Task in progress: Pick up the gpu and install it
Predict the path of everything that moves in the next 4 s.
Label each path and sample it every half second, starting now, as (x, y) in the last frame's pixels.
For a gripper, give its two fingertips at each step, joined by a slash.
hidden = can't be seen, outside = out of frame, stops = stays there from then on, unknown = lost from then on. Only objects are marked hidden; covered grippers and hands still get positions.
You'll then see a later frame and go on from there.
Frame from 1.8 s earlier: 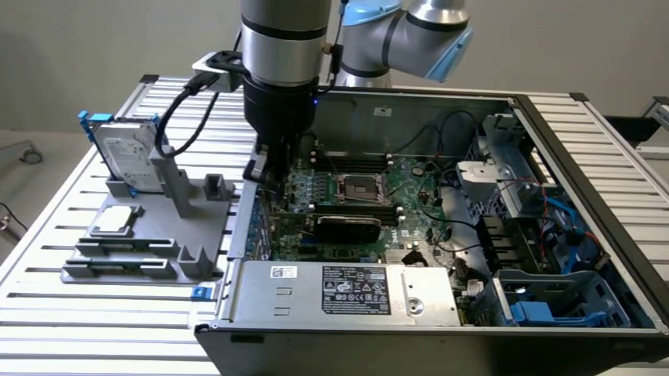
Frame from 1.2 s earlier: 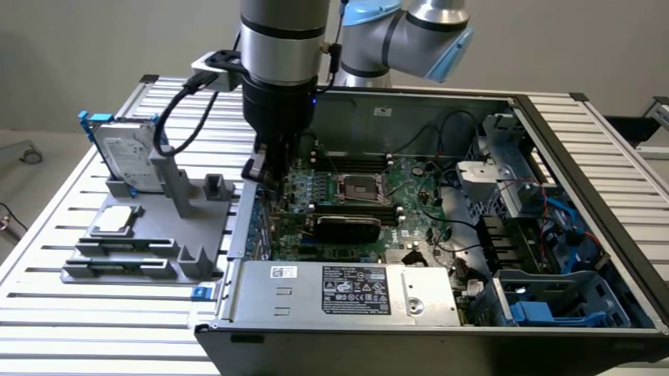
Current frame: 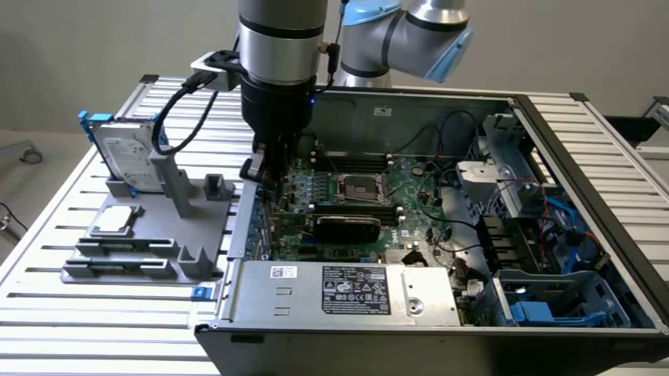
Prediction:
gripper: (273, 198)/(273, 198) (273, 198)/(273, 199) (273, 198)/(273, 198) (273, 192)/(272, 192) (279, 191)/(279, 192) (288, 191)/(288, 191) (297, 189)/(297, 190) (306, 186)/(306, 186) (308, 186)/(308, 186)

